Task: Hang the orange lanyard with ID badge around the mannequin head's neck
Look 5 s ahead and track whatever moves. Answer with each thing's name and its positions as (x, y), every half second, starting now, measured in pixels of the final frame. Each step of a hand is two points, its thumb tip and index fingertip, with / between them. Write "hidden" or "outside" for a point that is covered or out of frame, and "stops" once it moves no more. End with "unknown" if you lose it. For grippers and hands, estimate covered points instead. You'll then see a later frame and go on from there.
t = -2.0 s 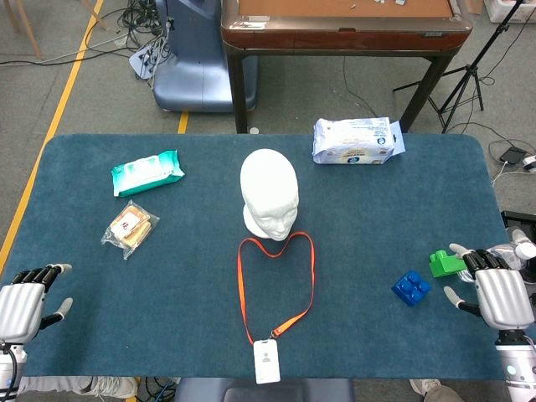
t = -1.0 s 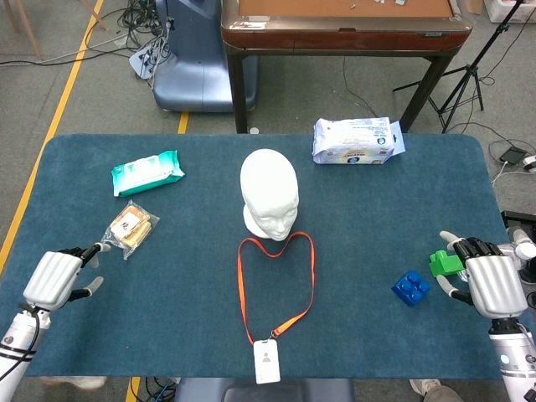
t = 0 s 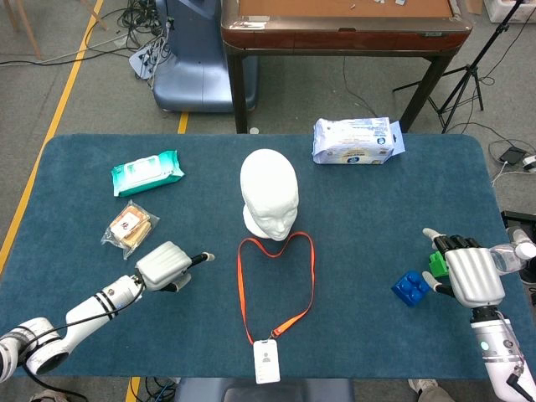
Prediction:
orange lanyard with ID badge: (274, 307) (274, 307) (274, 307) (268, 307) (260, 307) (256, 307) stops
left robot hand: (189, 276)/(213, 257) (219, 283)/(245, 265) (222, 283)/(243, 267) (208, 281)/(225, 268) (184, 285)/(201, 271) (178, 283)/(195, 270) (176, 282)/(193, 268) (173, 280)/(189, 267) (169, 279)/(185, 265) (164, 280)/(179, 265) (169, 282)/(188, 258)
right robot hand: (424, 273)/(424, 230) (424, 276)/(424, 234) (430, 279)/(430, 237) (432, 282)/(432, 240) (409, 286)/(400, 249) (354, 275)/(336, 259) (325, 280)/(308, 268) (322, 283)/(306, 272) (328, 290)/(312, 278) (341, 290)/(324, 277) (332, 293)/(316, 264)

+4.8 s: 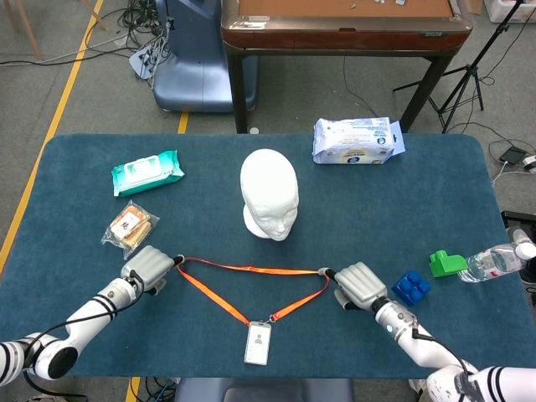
left robot hand: (165, 281)/(183, 260) (174, 284)/(195, 255) (193, 277)/(205, 258) (204, 270)/(215, 252) (206, 266)/(210, 255) (206, 266)/(208, 257) stops
right robot hand: (336, 291)/(320, 272) (327, 295)/(311, 253) (331, 284)/(316, 241) (334, 285)/(319, 242) (338, 285)/(323, 242) (339, 284)/(325, 241) (343, 285)/(329, 242) (335, 284)/(325, 253) (322, 281)/(316, 259) (311, 278)/(308, 261) (306, 276)/(304, 262)

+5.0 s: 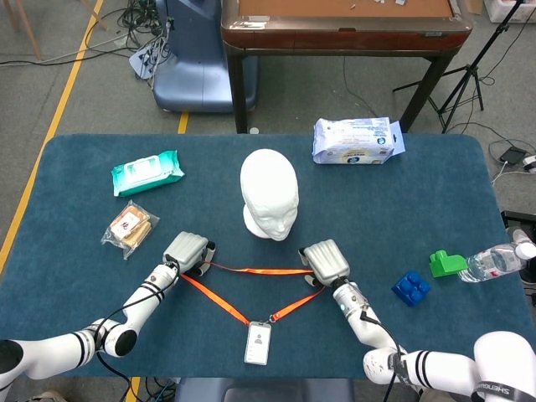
orange lanyard with ID badge: (255, 307) (255, 307) (255, 307) (254, 308) (267, 294) (287, 263) (289, 228) (282, 218) (280, 212) (280, 206) (282, 208)
left robot hand: (209, 264)/(209, 260) (207, 264)/(207, 260) (207, 263)/(207, 260) (208, 263)/(208, 260) (219, 252)/(219, 247) (232, 229)/(232, 224) (228, 193)/(227, 189) (222, 168)/(221, 164) (223, 156)/(222, 152) (224, 153)/(223, 139) (224, 164)/(219, 108)
right robot hand: (306, 276)/(304, 262) (303, 274)/(303, 264) (302, 271)/(303, 265) (298, 272)/(300, 267) (312, 257)/(314, 252) (337, 227)/(340, 222) (340, 199)/(344, 194) (330, 181)/(336, 177) (330, 167)/(335, 164) (328, 161)/(333, 157) (325, 164)/(334, 147)

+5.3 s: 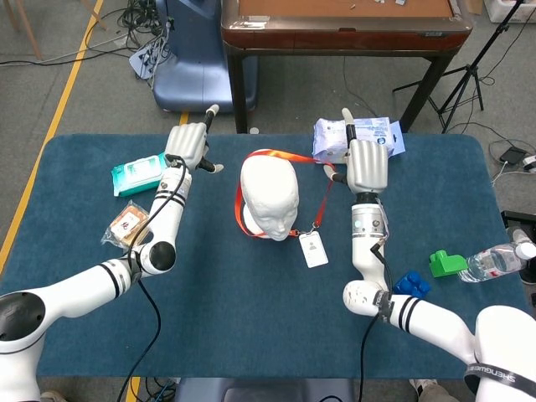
orange lanyard with ID badge: (285, 207) (286, 206) (287, 216) (287, 216) (287, 216) (287, 216) (287, 216) (287, 216) (287, 217) (285, 221) (283, 225)
left robot hand: (222, 167)/(216, 106) (220, 173)/(218, 113) (209, 162)/(202, 100) (184, 167)/(173, 104) (144, 186)/(139, 138) (117, 217)/(113, 175) (108, 234)/(104, 192) (106, 240)/(104, 199) (109, 243)/(107, 201) (108, 245)/(106, 205) (105, 247)/(103, 207)
right robot hand: (326, 166)/(345, 110) (322, 172)/(342, 116) (317, 171)/(339, 113) (326, 195)/(344, 153) (352, 222)/(351, 216) (362, 243)/(355, 241) (354, 254)/(345, 247) (336, 258)/(327, 250) (323, 264)/(315, 254) (314, 268)/(305, 259) (310, 261)/(301, 252)

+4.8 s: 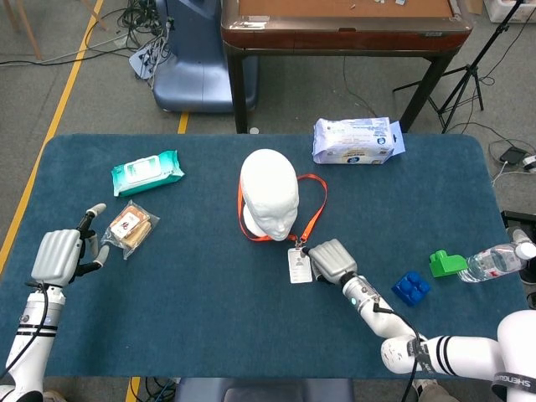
orange lanyard with ID badge: (283, 225) (283, 226) (280, 235) (277, 244) stops
left robot hand: (106, 246)/(105, 206) (104, 248)/(102, 208) (103, 249)/(100, 209) (104, 251)/(102, 210) (106, 251)/(103, 211) (107, 253)/(106, 212) (109, 254)/(107, 213) (107, 254)/(105, 213) (103, 254)/(101, 213) (89, 260)/(86, 220) (78, 277)/(77, 239)
right robot hand: (312, 264)/(303, 255) (308, 258)/(298, 248) (295, 266)/(284, 256) (289, 281)/(279, 271) (306, 290)/(295, 281) (308, 296)/(297, 288) (314, 299)/(301, 291) (303, 309)/(291, 300) (311, 301)/(298, 290) (352, 285)/(340, 265) (394, 281)/(387, 254)

